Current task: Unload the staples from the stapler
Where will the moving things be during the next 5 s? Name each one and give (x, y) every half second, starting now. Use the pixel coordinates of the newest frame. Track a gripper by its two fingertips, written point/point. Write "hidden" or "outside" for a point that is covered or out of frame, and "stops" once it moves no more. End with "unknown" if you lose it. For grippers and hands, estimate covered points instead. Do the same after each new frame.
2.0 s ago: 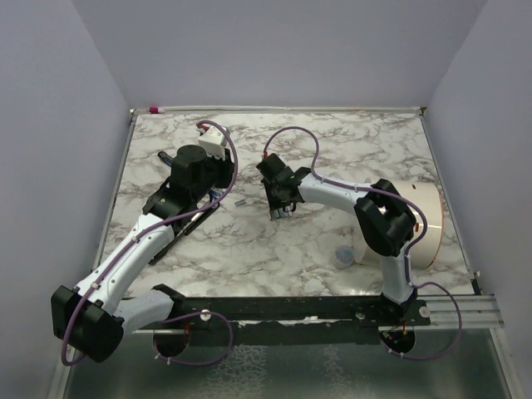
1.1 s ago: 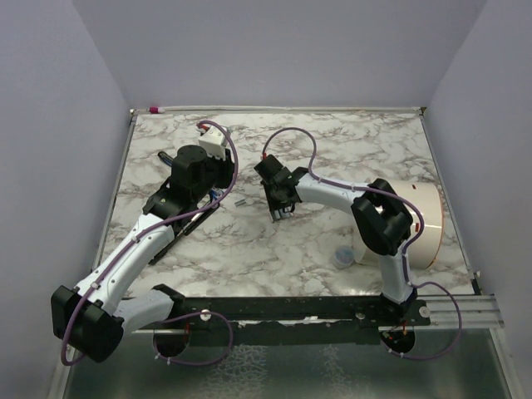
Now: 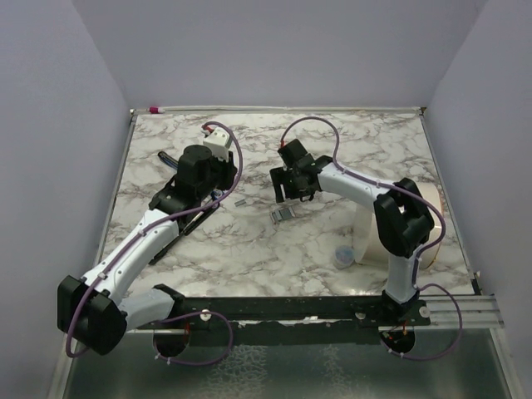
robot's left gripper: (230, 167)/(235, 168) (227, 167)/(232, 168) (228, 168)/(233, 169) (228, 168)/(233, 169) (229, 169)/(234, 170) (230, 169)/(234, 170) (230, 169)/(234, 170) (230, 169)/(234, 170) (230, 169)/(234, 170) (229, 170)/(235, 171) (229, 188)/(238, 190)
robot's right gripper: (277, 201)/(296, 196) (276, 204)/(294, 199) (275, 209)/(292, 203) (276, 209)/(292, 204) (277, 212)/(295, 206) (278, 217)/(295, 211) (277, 217)/(293, 211) (279, 216)/(293, 211) (279, 216)/(292, 211) (277, 207)/(294, 201) (282, 207)/(298, 200)

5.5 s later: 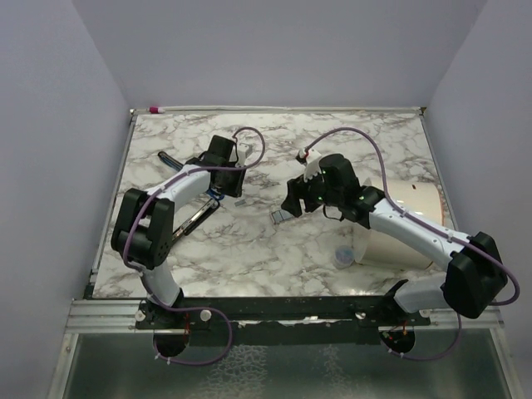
small silver staple strip: (240, 203) (240, 203) (240, 203) (240, 203) (240, 203) (240, 203) (244, 202) (269, 163) (277, 156) stops
robot's left gripper: (236, 193)/(241, 195) (238, 200)/(242, 201) (239, 200)/(242, 201) (238, 198)/(243, 200) (239, 198)/(242, 199) (238, 201)/(241, 201) (242, 201)/(242, 201) (271, 152)/(271, 152) stops
robot's right gripper: (282, 205)/(297, 196) (282, 205)/(297, 195) (282, 205)/(297, 195) (282, 205)/(297, 195) (282, 205)/(297, 195) (282, 205)/(297, 195) (282, 205)/(297, 195) (273, 200)/(284, 192) (280, 174)/(280, 169) (276, 167)/(274, 165) (275, 167)/(273, 164)

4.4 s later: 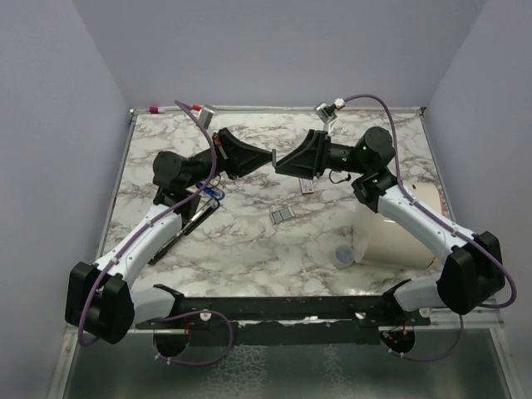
small silver staple strip: (274, 155) (274, 155) (275, 156) (275, 156) (275, 156) (275, 156) (275, 157) (276, 157) (276, 157) (278, 159) (285, 171)
robot's left gripper: (274, 152)/(274, 153) (274, 152)/(274, 152) (274, 154)/(274, 154) (274, 155)/(274, 155) (275, 155)/(275, 155) (275, 155)/(275, 155) (275, 155)/(275, 155) (275, 156)/(275, 156) (275, 156)/(275, 156) (270, 158)/(272, 161) (247, 179)/(256, 178)
robot's right gripper: (277, 168)/(275, 165) (275, 167)/(273, 164) (276, 166)/(273, 163) (275, 164)/(273, 162) (274, 164)/(272, 163) (273, 164)/(272, 162) (273, 164)/(272, 163) (273, 165)/(273, 164) (274, 165)/(273, 164) (275, 166)/(274, 165) (284, 178)/(286, 176)

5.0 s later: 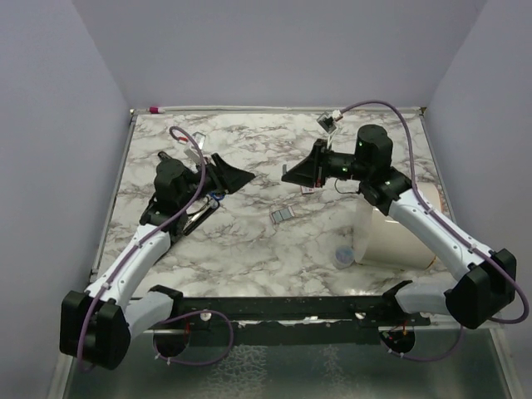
small silver staple strip: (284, 170) (289, 189) (283, 207) (280, 215) (278, 216) (278, 218) stops
robot's left gripper: (246, 176)/(255, 175) (259, 222)/(272, 217) (262, 220)/(272, 216) (266, 217)/(274, 214) (266, 218)/(270, 217) (266, 220)/(269, 219) stops
robot's right gripper: (284, 177)/(285, 175) (290, 195)/(292, 193) (285, 209)/(288, 208) (281, 212)/(284, 211) (279, 219)/(282, 218) (277, 219)/(280, 217) (276, 222)/(280, 220) stops

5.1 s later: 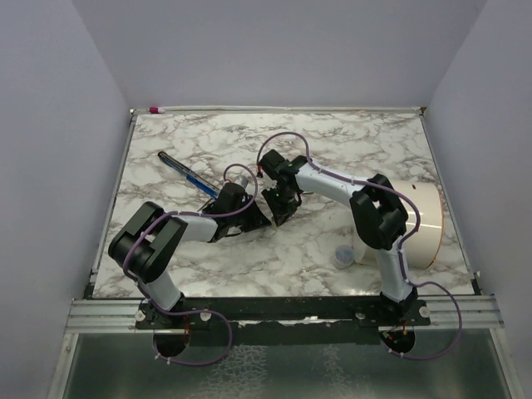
robot's right gripper: (277, 224)/(281, 223) (276, 225)/(282, 222) (279, 210)/(285, 208) (273, 218)/(277, 216) (275, 220)/(278, 218) (275, 222)/(277, 221) stops

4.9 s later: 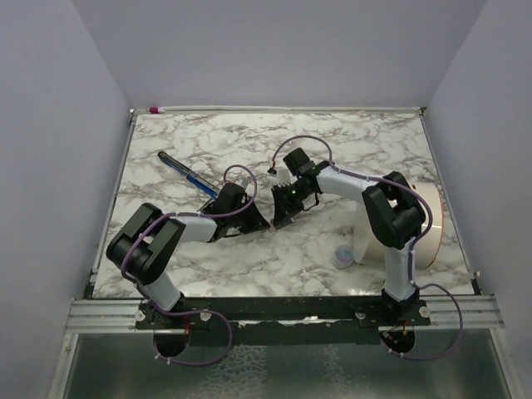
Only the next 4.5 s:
robot's right gripper: (274, 224)/(276, 223) (272, 225)/(274, 225) (272, 227)/(275, 226) (275, 224)/(279, 223) (273, 215)/(278, 213) (278, 215)/(284, 212) (281, 218)/(292, 213) (281, 219)/(291, 213) (268, 225)/(274, 223) (270, 228)/(275, 226)

